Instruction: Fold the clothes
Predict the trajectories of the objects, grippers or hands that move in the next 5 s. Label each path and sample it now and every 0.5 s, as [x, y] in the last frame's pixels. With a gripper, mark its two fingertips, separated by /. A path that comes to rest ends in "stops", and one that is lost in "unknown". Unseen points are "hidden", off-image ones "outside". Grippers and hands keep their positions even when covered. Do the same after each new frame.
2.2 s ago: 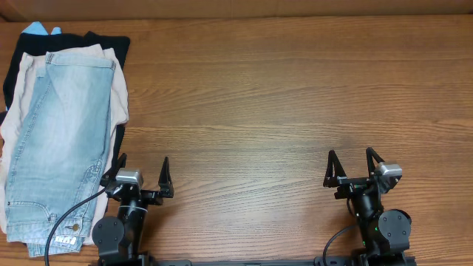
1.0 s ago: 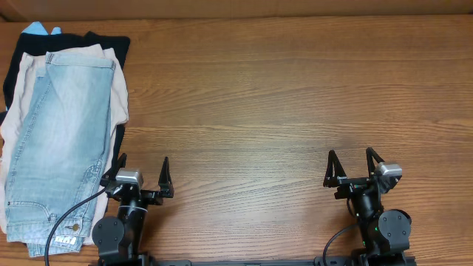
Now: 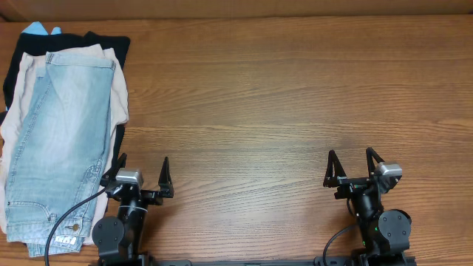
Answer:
robot's left gripper: [126, 155]/[166, 158] [126, 155]/[166, 158] [126, 155]/[166, 158] [126, 155]/[166, 158] [126, 155]/[166, 158] [125, 153]/[165, 157] [115, 148]/[158, 151] [102, 118]/[148, 121] [103, 91]/[147, 91] [110, 96]/[150, 95] [91, 108]/[131, 106]
robot's right gripper: [331, 152]/[366, 149] [331, 152]/[366, 149] [331, 152]/[366, 149] [331, 152]/[366, 149] [331, 152]/[366, 149] [332, 151]/[368, 148] [344, 146]/[384, 141] [362, 143]/[408, 137] [345, 111]/[389, 110] [317, 100]/[355, 102] [297, 109]/[323, 110]

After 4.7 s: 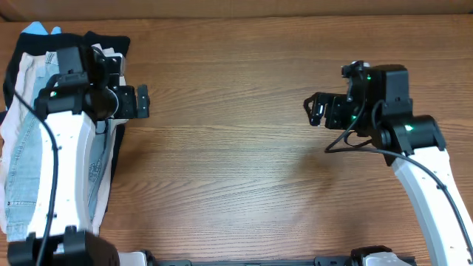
light blue denim shorts: [59, 151] [59, 151] [59, 151] [59, 151] [59, 151] [60, 151] [112, 145] [199, 135] [238, 128] [245, 123] [252, 119]
robot's left gripper: [110, 103]/[148, 102] [82, 111]/[119, 110] [78, 129]/[114, 130] [85, 136]/[107, 136] [90, 132]/[109, 132] [101, 136]/[102, 136] [110, 114]/[110, 114] [223, 92]/[223, 92] [266, 94]/[298, 112] [178, 109]/[213, 109] [165, 116]/[198, 112]
robot's right gripper: [304, 105]/[338, 106] [291, 112]/[317, 114] [288, 114]/[313, 115] [288, 113]/[313, 114] [287, 112]/[312, 113] [288, 112]/[314, 113] [295, 104]/[315, 107] [345, 95]/[367, 105] [374, 103]/[397, 119] [368, 105]/[392, 118] [298, 113]/[321, 118]

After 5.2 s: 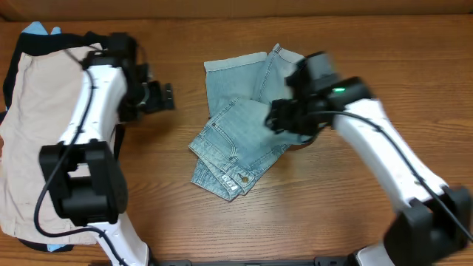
light blue denim shorts: [255, 117] [255, 117] [257, 117] [263, 117] [296, 113] [321, 113] [309, 113] [274, 116] [236, 123] stops
robot's left gripper: [141, 117]/[174, 107] [128, 117]/[161, 109] [130, 115]/[163, 110] [146, 109]/[179, 109] [187, 86]/[217, 99] [247, 94]/[267, 116] [237, 101]/[262, 120] [167, 137]/[199, 142] [152, 137]/[185, 138] [133, 84]/[173, 86] [136, 84]/[175, 86]
robot's right gripper: [264, 125]/[286, 128] [239, 156]/[261, 160] [269, 154]/[291, 159] [281, 153]/[303, 155] [339, 138]/[364, 151] [354, 99]/[379, 115] [353, 95]/[379, 111] [318, 100]/[347, 112] [307, 111]/[336, 121] [307, 136]/[338, 144] [281, 188]/[307, 193]

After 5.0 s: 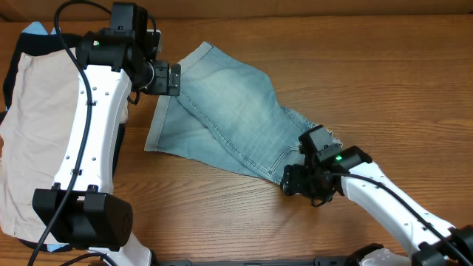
light blue denim shorts: [236, 123] [236, 123] [244, 126] [252, 149] [281, 143] [292, 137] [292, 137] [292, 137] [294, 136] [295, 134] [297, 130]
robot's left gripper: [136, 84]/[175, 86] [136, 85]/[175, 87] [136, 88]/[175, 90] [152, 92]/[189, 96] [176, 67]/[212, 75] [194, 89]/[222, 96] [204, 104]/[225, 103] [215, 104]/[216, 104] [189, 73]/[189, 73] [154, 68]/[155, 68] [156, 78]/[157, 78]
robot's right gripper: [281, 188]/[307, 193] [287, 188]/[300, 190] [305, 187]/[306, 187] [323, 183]/[324, 183] [363, 116]/[364, 117] [367, 111]/[368, 112] [366, 115]/[367, 116] [366, 116]/[367, 116] [377, 115]/[378, 116] [396, 138]/[397, 139] [393, 139]/[394, 140]

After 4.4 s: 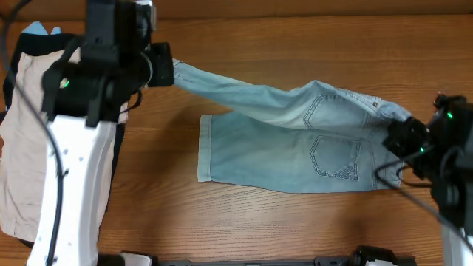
light blue denim shorts: [295, 134] [296, 131] [298, 127] [297, 120] [298, 118] [298, 118] [298, 118] [298, 118] [296, 118] [286, 117] [283, 117]
robot's left gripper: [159, 62]/[159, 62] [152, 83]/[152, 83] [185, 47]/[185, 47] [193, 24]/[226, 23] [180, 66]/[214, 65] [167, 104]/[207, 99] [192, 173]/[224, 163] [195, 193]/[223, 182] [198, 183]/[215, 177] [189, 168]/[191, 168] [186, 167]/[187, 167]
robot's right gripper: [393, 130]/[394, 130] [394, 146]/[395, 147] [378, 106]/[379, 107] [362, 49]/[389, 68] [358, 77]/[387, 98] [374, 136]/[407, 166] [373, 150]/[403, 182] [365, 154]/[392, 183] [365, 164]/[384, 185] [356, 174]/[367, 186] [331, 188]/[341, 198]

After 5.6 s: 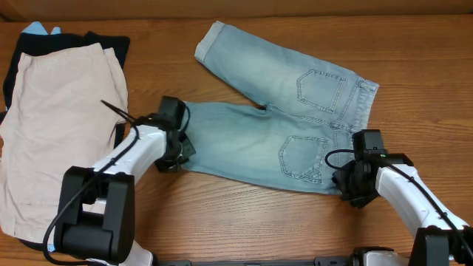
light blue denim shorts: [278, 115] [277, 119] [275, 124] [275, 127] [280, 124] [285, 121] [288, 120] [288, 120] [286, 122] [273, 131] [266, 138]
robot's left gripper: [179, 161]/[180, 160] [174, 162]/[175, 161] [159, 114]/[161, 114] [169, 92]/[171, 92] [201, 70]/[203, 70] [211, 48]/[228, 47] [188, 61]/[222, 61] [196, 62]/[226, 68] [205, 75]/[230, 85] [174, 116]/[206, 119] [168, 138]/[200, 138]
robot's right gripper: [339, 185]/[347, 197] [342, 185]/[342, 185] [362, 172]/[362, 172] [367, 185]/[367, 185] [362, 170]/[363, 170] [361, 147]/[367, 155] [351, 130]/[376, 158] [343, 121]/[373, 144] [343, 121]/[373, 143] [340, 123]/[371, 145] [335, 141]/[364, 161]

